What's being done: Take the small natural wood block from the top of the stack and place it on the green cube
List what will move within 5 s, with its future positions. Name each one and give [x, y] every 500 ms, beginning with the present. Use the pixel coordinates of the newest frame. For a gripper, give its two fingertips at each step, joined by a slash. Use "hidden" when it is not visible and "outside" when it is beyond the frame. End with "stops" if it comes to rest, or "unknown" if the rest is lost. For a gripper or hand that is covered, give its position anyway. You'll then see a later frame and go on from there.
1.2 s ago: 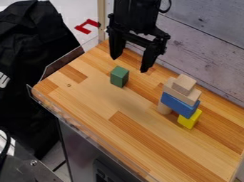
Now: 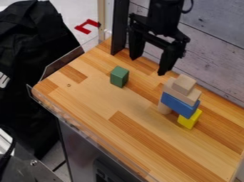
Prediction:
small natural wood block: [184, 85] [184, 85] [184, 85] [184, 85] [184, 85] [184, 85] [184, 85] [171, 72] [146, 59] [131, 60] [124, 62]
black robot gripper: [133, 59]/[161, 74] [138, 62]/[166, 77] [147, 70]/[175, 85] [156, 75]/[184, 91] [163, 79]/[192, 95] [168, 84]/[193, 97] [170, 86]/[191, 97] [158, 74]/[178, 82] [135, 61]/[154, 68] [120, 62]/[137, 68] [114, 64]/[130, 70]

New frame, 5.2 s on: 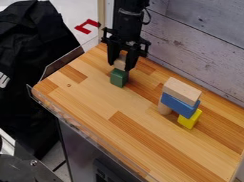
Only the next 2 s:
small natural wood block: [121, 62] [121, 65] [120, 68] [119, 70] [119, 70]
black robot gripper: [111, 64]/[127, 71] [108, 66]/[127, 73] [105, 67]/[127, 76] [102, 64]/[126, 73] [100, 51]/[126, 60]

